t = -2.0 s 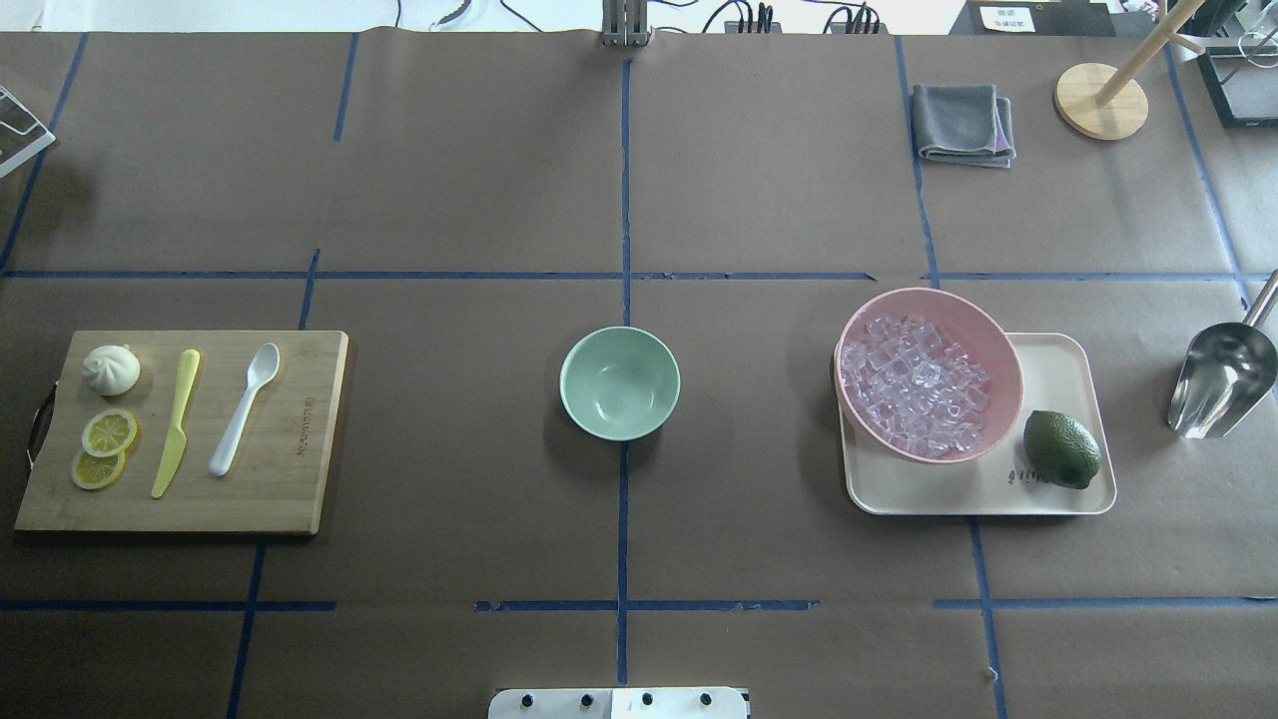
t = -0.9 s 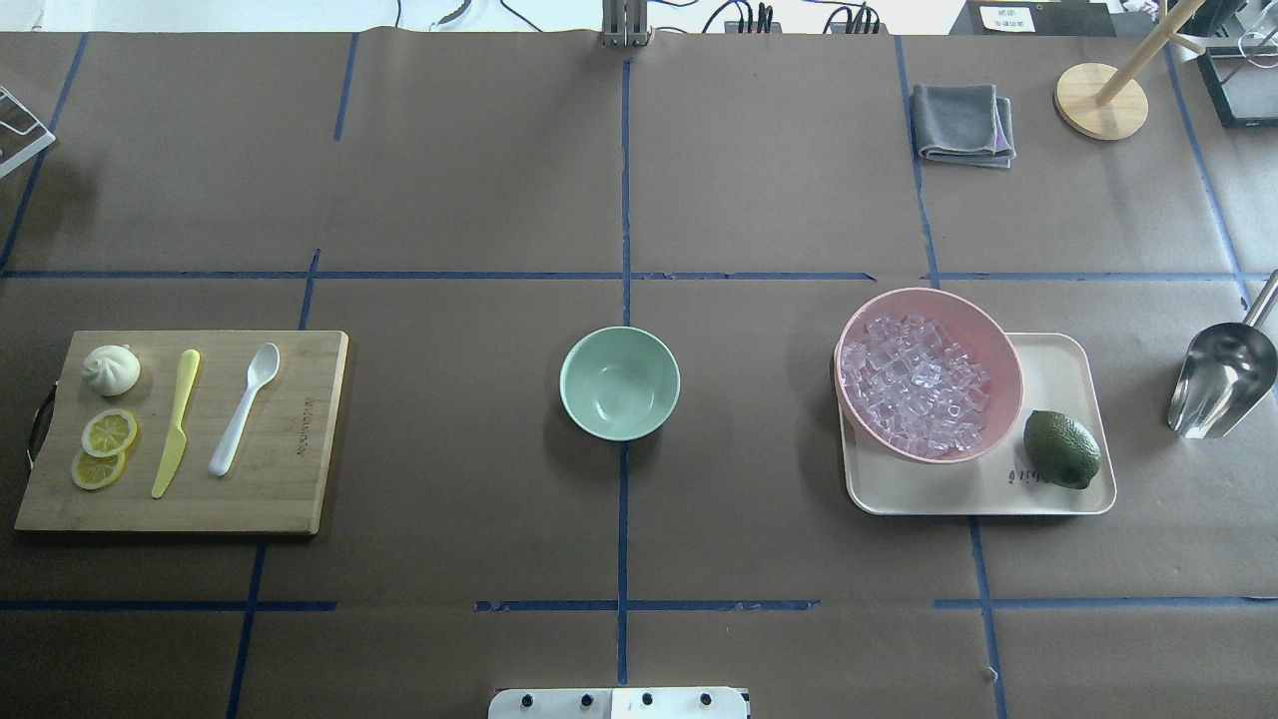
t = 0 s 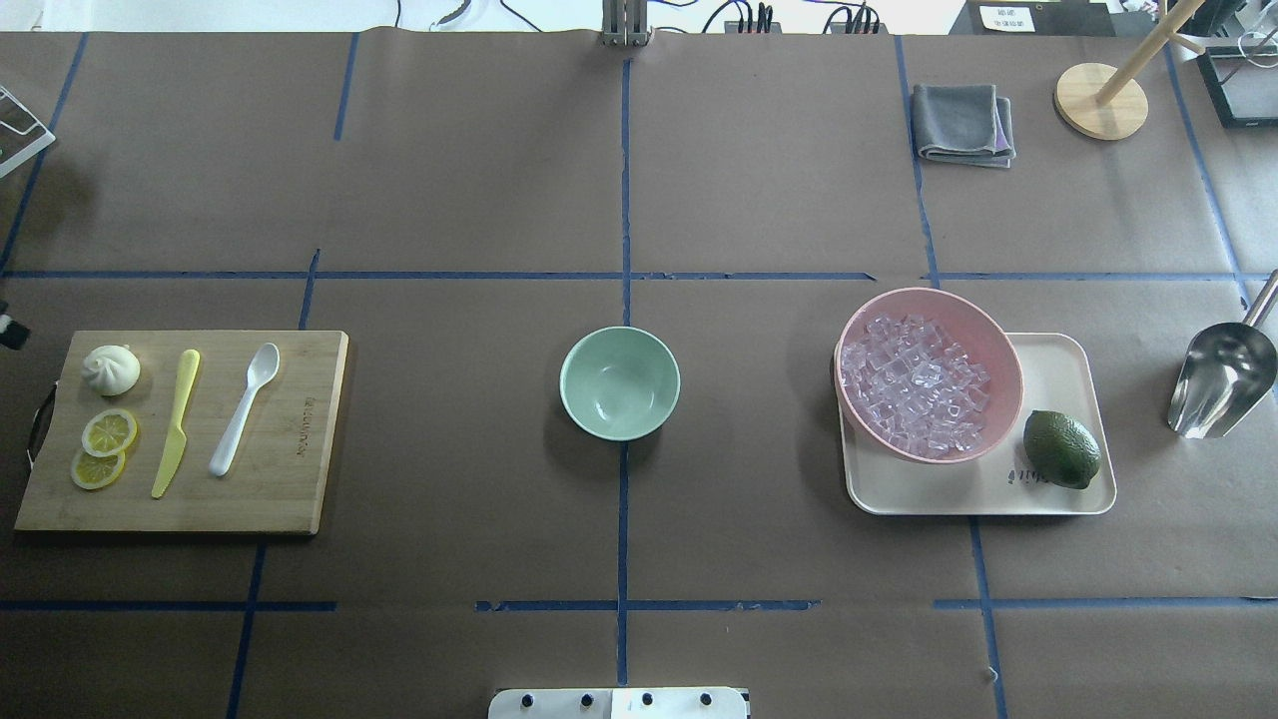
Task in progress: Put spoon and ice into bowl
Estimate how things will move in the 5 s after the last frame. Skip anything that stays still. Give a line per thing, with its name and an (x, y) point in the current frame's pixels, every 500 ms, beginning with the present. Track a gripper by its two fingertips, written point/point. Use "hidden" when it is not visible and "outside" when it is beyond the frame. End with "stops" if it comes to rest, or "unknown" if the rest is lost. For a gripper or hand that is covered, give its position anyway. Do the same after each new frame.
white plastic spoon: (246, 407) (246, 407) (246, 407) (246, 407) (246, 407) (246, 407) (246, 407) (286, 397) (429, 404) (553, 418) (595, 416)
robot's left gripper: outside/(25, 342) (146, 357)/(213, 379) (198, 369)/(262, 393) (213, 376)/(273, 400) (223, 385)/(277, 407) (239, 394)/(267, 406) (249, 399)/(259, 403) (277, 391)/(287, 395) (433, 397)/(444, 397) (571, 406)/(583, 405) (602, 401)/(614, 400)

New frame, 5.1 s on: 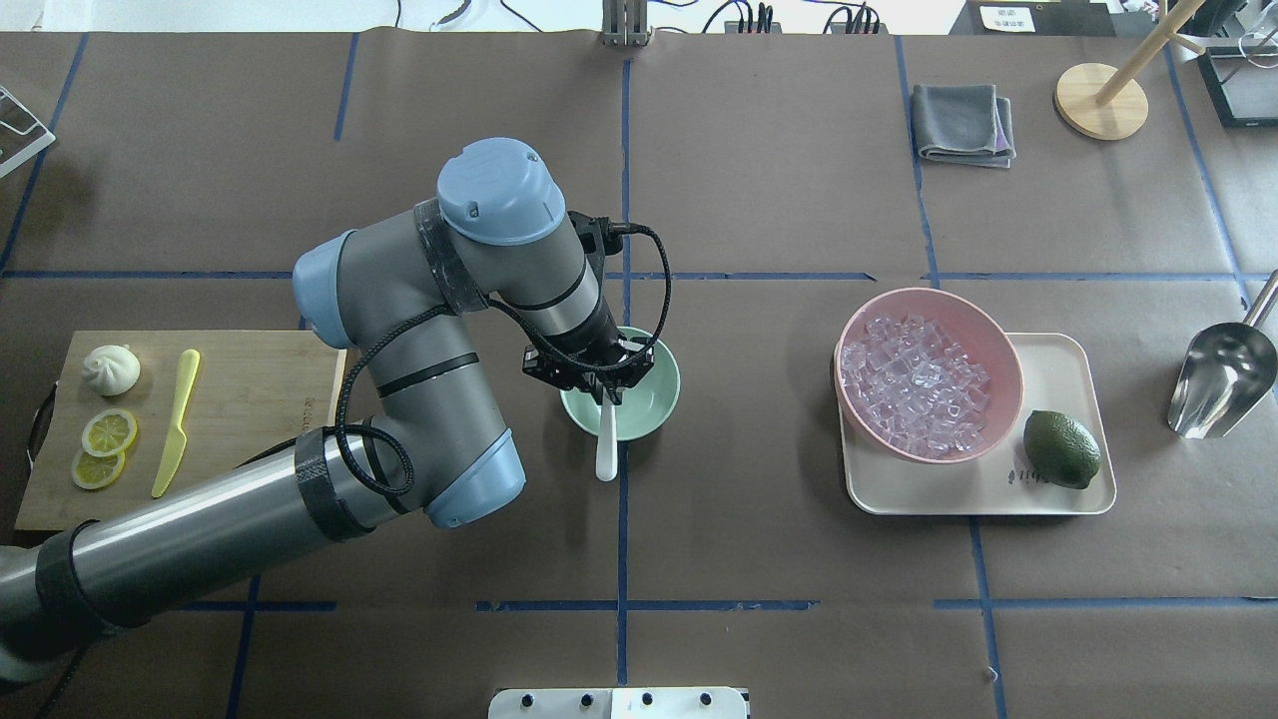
clear ice cube: (923, 375) (923, 375) (923, 375) (923, 375) (923, 375) (923, 375) (923, 375) (921, 377) (896, 379) (812, 385) (727, 391)
robot's left gripper: (605, 399)/(616, 398) (587, 389)/(635, 388) (537, 376)/(604, 373) (383, 355)/(449, 354) (191, 362)/(255, 373) (143, 363)/(209, 378) stops
robot's right gripper: outside outside outside (1138, 325)/(1211, 333) (967, 341)/(1043, 353) (890, 349)/(971, 360) (881, 363)/(961, 371) (884, 371)/(957, 379) (907, 376)/(928, 378) (854, 369)/(876, 372) (713, 387)/(734, 392)

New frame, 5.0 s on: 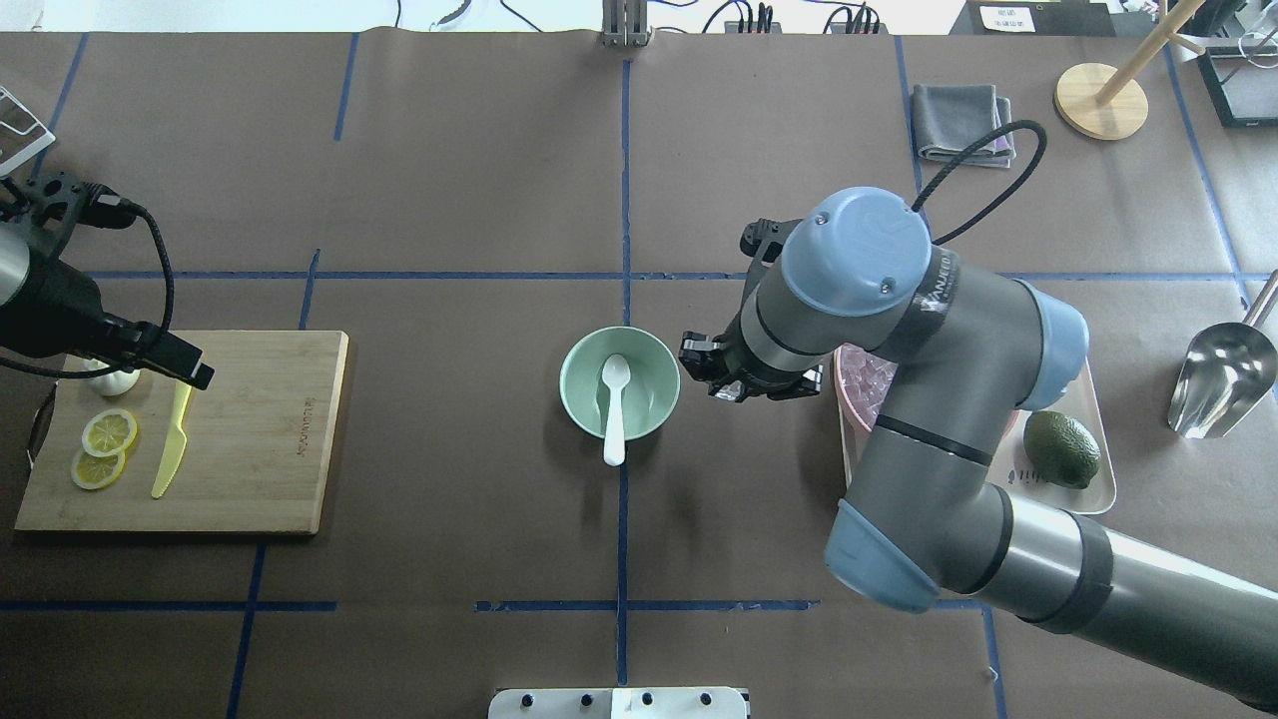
clear ice cube: (727, 391) (648, 377) (632, 375) stops
robot's left gripper: (139, 364)/(207, 379) (138, 363)/(208, 379) (139, 362)/(209, 378) (138, 362)/(209, 378) (117, 360)/(187, 376) outside/(60, 349) outside outside outside outside outside
robot's right gripper: (713, 387)/(734, 392) (631, 371)/(650, 378) (615, 373)/(635, 381) (593, 360)/(656, 385) (733, 301)/(806, 336) (1035, 285)/(1109, 308) outside outside outside outside outside

